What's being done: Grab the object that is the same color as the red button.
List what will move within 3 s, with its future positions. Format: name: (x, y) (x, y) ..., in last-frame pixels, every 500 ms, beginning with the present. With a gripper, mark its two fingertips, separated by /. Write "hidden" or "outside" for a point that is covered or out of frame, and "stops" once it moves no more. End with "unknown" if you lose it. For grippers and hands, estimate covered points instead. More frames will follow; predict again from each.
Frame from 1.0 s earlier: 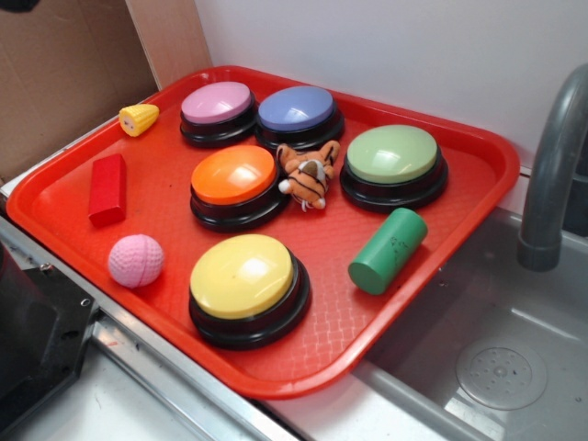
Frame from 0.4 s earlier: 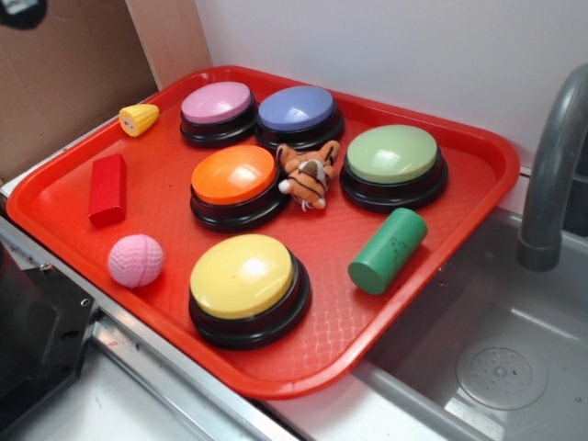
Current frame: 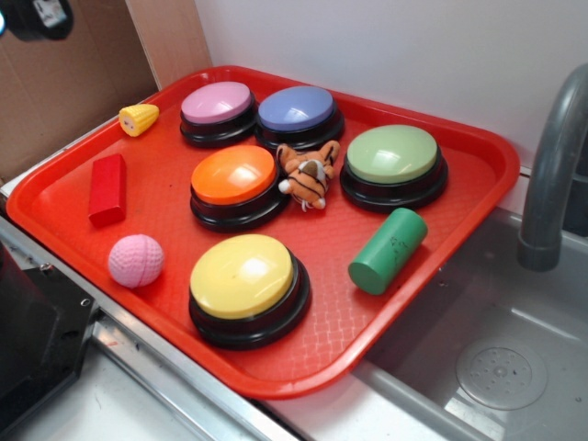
red rectangular block: (107, 189) (107, 189) (107, 189) (107, 189) (107, 189) (103, 172) (97, 102)
robot's right gripper: (4, 38)/(59, 37) (27, 85)/(94, 77) (61, 162)/(123, 142) (88, 196)/(147, 177) (98, 196)/(144, 183) (98, 180)/(142, 173) (120, 63)/(161, 57)

